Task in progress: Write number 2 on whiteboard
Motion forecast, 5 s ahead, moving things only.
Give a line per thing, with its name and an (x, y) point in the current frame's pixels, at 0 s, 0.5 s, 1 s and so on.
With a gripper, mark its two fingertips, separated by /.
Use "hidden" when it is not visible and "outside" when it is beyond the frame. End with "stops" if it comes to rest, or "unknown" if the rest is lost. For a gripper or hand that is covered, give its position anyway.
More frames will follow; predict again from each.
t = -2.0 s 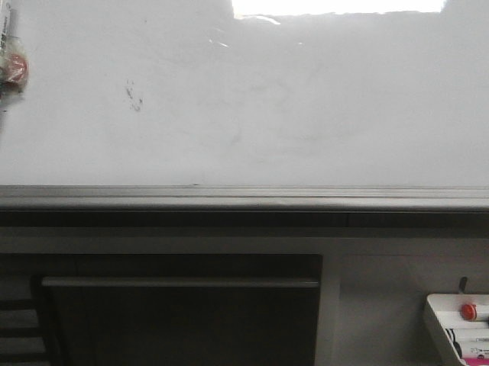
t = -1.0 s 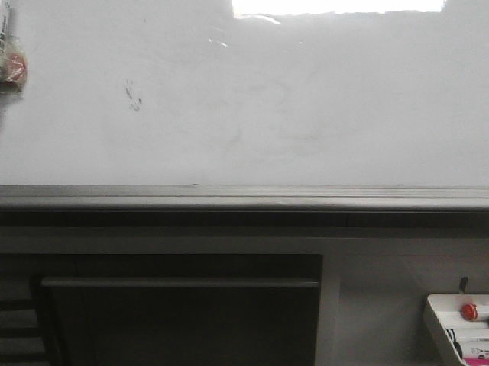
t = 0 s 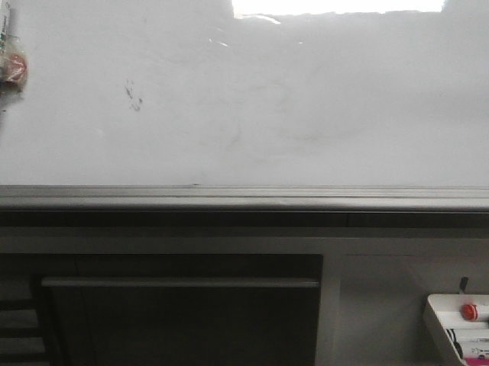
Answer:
whiteboard marker with taped red magnet: (9, 53) (9, 53) (9, 53) (9, 53) (9, 53) (9, 52) (6, 40) (19, 18) (92, 30) (139, 65) (145, 64)
left gripper: outside outside outside outside (25, 87)/(6, 13) (13, 97)/(10, 28) (2, 95)/(2, 30) outside (56, 80)/(59, 47) (93, 129)/(96, 87) (101, 126)/(104, 83)
right gripper: outside outside outside outside outside outside outside outside (362, 50)/(368, 17) outside (176, 55)/(177, 27)

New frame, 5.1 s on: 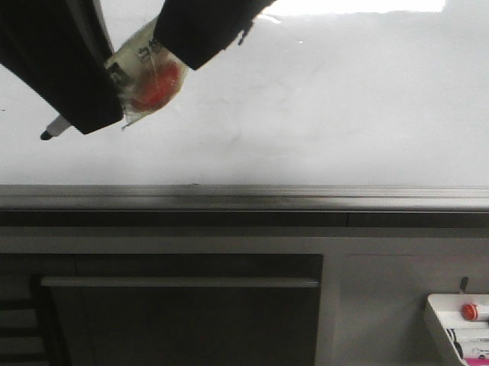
whiteboard marker with taped red magnet: (147, 64) (150, 61) (150, 56) (215, 6) (449, 9) (396, 12) (305, 12) (281, 20) (277, 53) (279, 86) (306, 88)
right gripper: (176, 55)/(177, 27) (182, 49)/(183, 24) (182, 46)/(183, 21) outside outside outside outside (327, 13)/(312, 5) (312, 41)/(296, 31) (311, 75)/(292, 63) (339, 75)/(319, 62)

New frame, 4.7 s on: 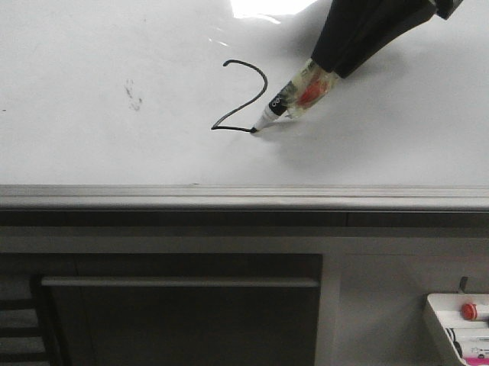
whiteboard marker with taped red magnet: (304, 86) (308, 88) (319, 13) (142, 6) (184, 8) (216, 9) (224, 4) (189, 7) (180, 8) (131, 8) (75, 9)
left gripper: outside outside outside (86, 63)/(112, 23) (153, 29)/(154, 22) (198, 11)/(195, 16) (196, 46)/(201, 15) (199, 32)/(197, 7) (196, 23)/(194, 3) (132, 29)/(132, 7) (60, 37)/(61, 11)

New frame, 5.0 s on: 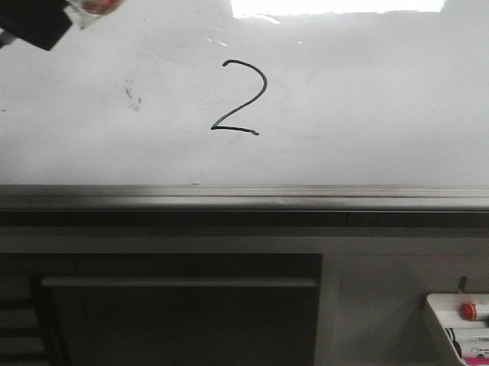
whiteboard marker with taped red magnet: (75, 9) (51, 21) (28, 34) (5, 46) stops

